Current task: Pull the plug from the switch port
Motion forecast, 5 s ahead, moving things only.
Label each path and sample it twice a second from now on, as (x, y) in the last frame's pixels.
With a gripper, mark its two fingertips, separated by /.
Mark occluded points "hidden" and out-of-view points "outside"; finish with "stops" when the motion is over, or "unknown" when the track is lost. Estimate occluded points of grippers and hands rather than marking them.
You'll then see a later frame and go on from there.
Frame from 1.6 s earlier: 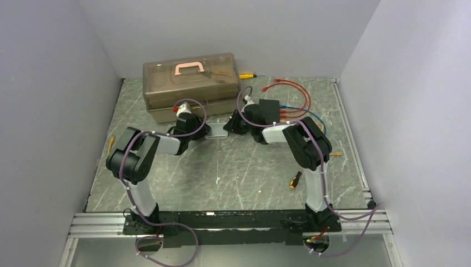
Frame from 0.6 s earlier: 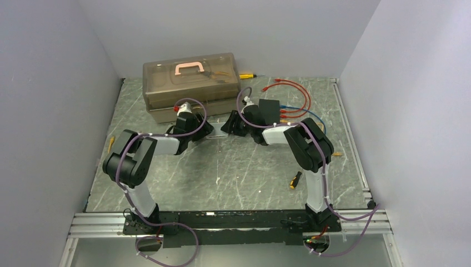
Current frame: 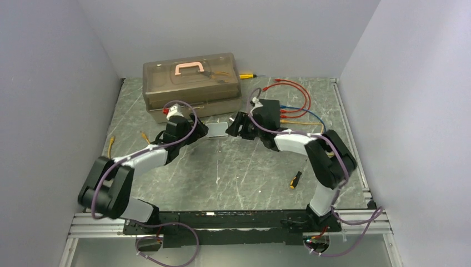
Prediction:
black network switch: (269, 114) (269, 114) (269, 114) (269, 114) (269, 115) (263, 128) (256, 145) (249, 159) (244, 163) stops
red ethernet cable: (294, 99) (294, 99) (294, 99) (294, 99) (294, 99) (291, 111) (287, 125) (283, 136) (279, 138) stops
red ethernet cable: (287, 97) (287, 97) (287, 97) (287, 97) (287, 98) (283, 109) (278, 124) (273, 136) stops
blue ethernet cable: (306, 127) (306, 127) (306, 127) (306, 127) (306, 127) (302, 141) (296, 159) (291, 173) (288, 177) stops
yellow ethernet cable: (313, 136) (313, 136) (313, 136) (313, 136) (313, 137) (309, 149) (304, 165) (300, 177) (296, 178) stops
robot's left gripper: (192, 136)/(207, 128) (186, 158)/(201, 151) (187, 163)/(201, 156) (188, 165)/(202, 158) (189, 166)/(203, 160) (192, 164)/(206, 158) (194, 167)/(207, 161) (195, 167)/(207, 161) (195, 169)/(208, 162) (199, 171)/(212, 165) (201, 170)/(215, 165)
robot's right gripper: (227, 131)/(238, 133) (259, 115)/(273, 119) (273, 99)/(287, 105) (270, 93)/(283, 98) (269, 100)/(281, 104) (270, 111)/(282, 115) (262, 131)/(274, 135) (246, 143)/(258, 147) (247, 137)/(260, 140) (245, 157)/(258, 157) (243, 168)/(255, 168)

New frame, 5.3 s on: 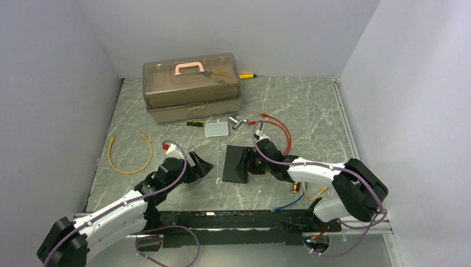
black network switch: (236, 164) (225, 163) (213, 162) (212, 162) (213, 162) (215, 163) (217, 163) (215, 163) stops
red ethernet cable: (274, 141) (264, 146) (255, 151) (254, 152) (254, 152) (253, 159) (251, 166) (250, 170) stops
red ethernet cable: (269, 139) (260, 145) (251, 150) (250, 150) (250, 150) (251, 157) (251, 163) (250, 166) stops
blue ethernet cable: (281, 181) (273, 181) (266, 181) (265, 181) (265, 181) (268, 185) (269, 190) (262, 198) (255, 205) stops
yellow ethernet cable: (290, 184) (275, 190) (260, 196) (259, 197) (259, 197) (258, 199) (255, 202) (249, 207) (242, 211) stops
black and orange screwdriver: (297, 181) (292, 180) stops
robot's left gripper: (199, 170)/(212, 165) (188, 169)/(203, 163) (180, 170)/(196, 166) (192, 178)/(206, 175) (196, 176)/(211, 173) (198, 173)/(213, 170) (195, 168)/(211, 164) (192, 166)/(207, 161) (189, 156)/(205, 152) (196, 154)/(211, 151) (198, 154)/(213, 150)
robot's right gripper: (236, 168)/(247, 169) (215, 167)/(225, 170) (214, 152)/(227, 151) (225, 147)/(235, 145) (221, 148)/(231, 146) (225, 153)/(232, 151) (228, 158)/(235, 157) (225, 161)/(232, 160) (229, 160)/(239, 158) (234, 165)/(241, 165) (230, 165)/(236, 167)

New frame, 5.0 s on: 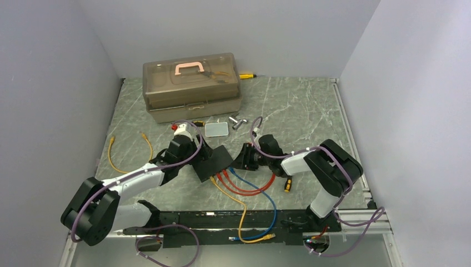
robot's left gripper: (198, 154)/(213, 150) (197, 155)/(211, 151) (199, 152)/(212, 149) (202, 155)/(215, 152) (203, 155)/(216, 152) (206, 156)/(218, 153) (208, 156)/(219, 155) (209, 157)/(220, 155) (205, 159)/(218, 157) (196, 159)/(215, 159) (203, 159)/(222, 167)

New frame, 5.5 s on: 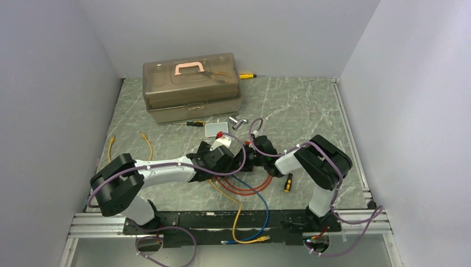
robot's left gripper: (203, 158)/(221, 166) (203, 159)/(221, 167) (204, 159)/(222, 166) (196, 154)/(217, 157) (182, 170)/(200, 164) (192, 170)/(206, 166) (195, 169)/(209, 166) (194, 146)/(210, 144) (201, 155)/(216, 153) stops
robot's right gripper: (227, 166)/(228, 167) (226, 167)/(227, 167) (228, 168)/(228, 168) (230, 162)/(237, 164) (224, 153)/(233, 154) (223, 153)/(228, 152) (222, 149)/(227, 149) (233, 150)/(240, 151) (231, 162)/(236, 165) (229, 162)/(232, 165) (229, 162)/(231, 164)

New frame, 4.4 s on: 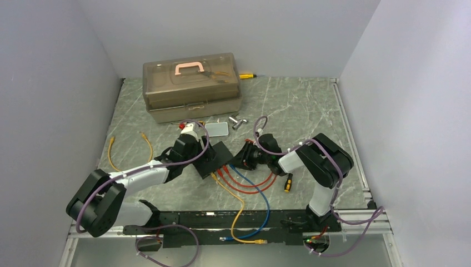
robot's left gripper: (203, 155)/(216, 153) (204, 154)/(216, 152) (209, 155)/(220, 154) (212, 156)/(222, 156) (209, 157)/(222, 156) (189, 155)/(207, 151) (187, 167)/(204, 162) (197, 169)/(211, 168) (199, 170)/(215, 170) (205, 154)/(220, 154) (207, 156)/(220, 155)
robot's right gripper: (229, 162)/(232, 165) (228, 162)/(231, 164) (229, 162)/(231, 164) (229, 163)/(229, 163) (229, 162)/(229, 163) (231, 161)/(238, 163) (226, 147)/(235, 146) (223, 153)/(230, 152) (229, 157)/(238, 155) (242, 162)/(248, 163) (237, 163)/(241, 165)

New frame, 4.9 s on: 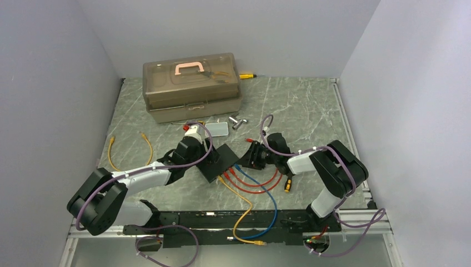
robot's left gripper: (207, 156)/(220, 155) (210, 155)/(221, 153) (211, 154)/(222, 153) (212, 154)/(222, 153) (213, 155)/(224, 154) (215, 156)/(226, 155) (216, 156)/(227, 155) (211, 158)/(228, 160) (212, 158)/(231, 165) stops

